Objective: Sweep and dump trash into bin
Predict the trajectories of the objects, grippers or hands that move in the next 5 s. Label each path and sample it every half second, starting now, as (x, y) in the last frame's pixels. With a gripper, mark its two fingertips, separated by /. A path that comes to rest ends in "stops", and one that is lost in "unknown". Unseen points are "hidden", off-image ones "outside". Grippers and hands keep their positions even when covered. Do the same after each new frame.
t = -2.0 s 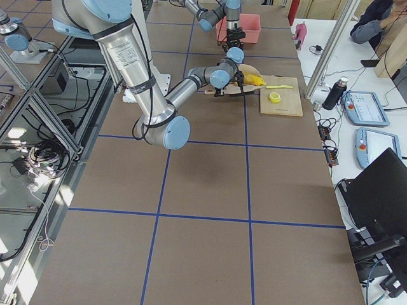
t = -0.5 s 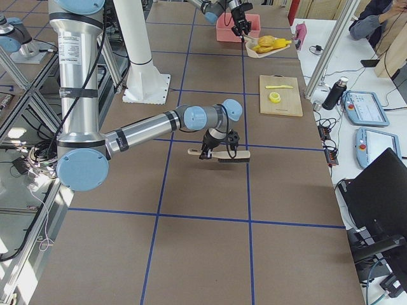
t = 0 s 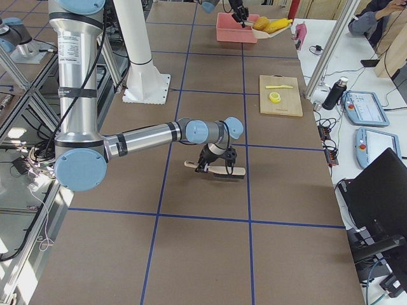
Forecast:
beige dustpan: (268, 29) (260, 20) (247, 6) (237, 2) (229, 1) (221, 0) (219, 0) (222, 0) (226, 2) (230, 6) (232, 7)
yellow toy corn cob: (278, 25) (267, 16) (251, 4) (241, 1) (231, 1) (222, 1) (221, 1) (223, 1) (227, 6) (234, 18) (237, 26)
brown toy potato: (261, 23) (251, 15) (238, 3) hidden hidden hidden hidden hidden hidden hidden (231, 27)
tan toy ginger root: (265, 29) (257, 20) (246, 7) hidden hidden hidden hidden hidden hidden hidden hidden
robot's left gripper: (247, 29)/(246, 29) (234, 19)/(234, 19) (222, 4)/(222, 4) outside outside outside outside outside outside outside outside
robot's right gripper: (197, 166)/(197, 171) (198, 168)/(198, 172) (201, 163)/(200, 172) (204, 157)/(204, 173) (223, 162)/(222, 179) (224, 186)/(222, 206) (205, 192)/(204, 214) (204, 194)/(205, 216) stops

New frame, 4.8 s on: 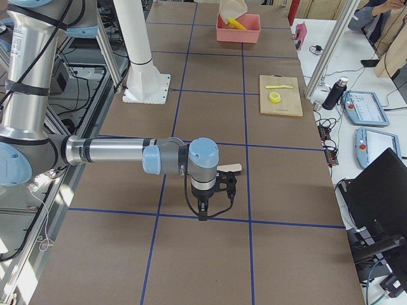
beige dustpan: (232, 8) (232, 6) (232, 3) (232, 0) (235, 12) (238, 24) (237, 37) (233, 50) (229, 62) (227, 69) (226, 70)
robot's left gripper: outside outside outside outside outside (237, 5)/(237, 6) (233, 32)/(233, 32) (229, 47)/(229, 47) (229, 52)/(228, 52) (234, 51)/(222, 50) (235, 44)/(222, 44)
robot's right gripper: (203, 195)/(203, 217) (202, 196)/(202, 218) (202, 196)/(202, 218) (201, 197)/(201, 219) (200, 201)/(199, 223) (198, 204)/(197, 226) (198, 206)/(196, 228) (197, 207)/(195, 230) stops

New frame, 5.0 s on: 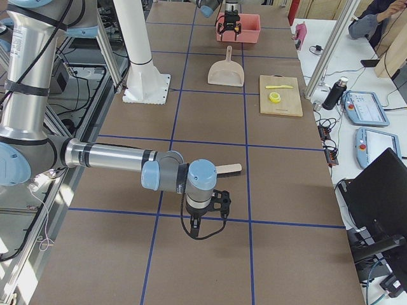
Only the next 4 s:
robot's left gripper: (235, 42)/(223, 42) (243, 21)/(233, 24) (233, 7)/(230, 10) outside/(223, 2) outside/(220, 3) outside/(224, 1) outside/(230, 0) stops

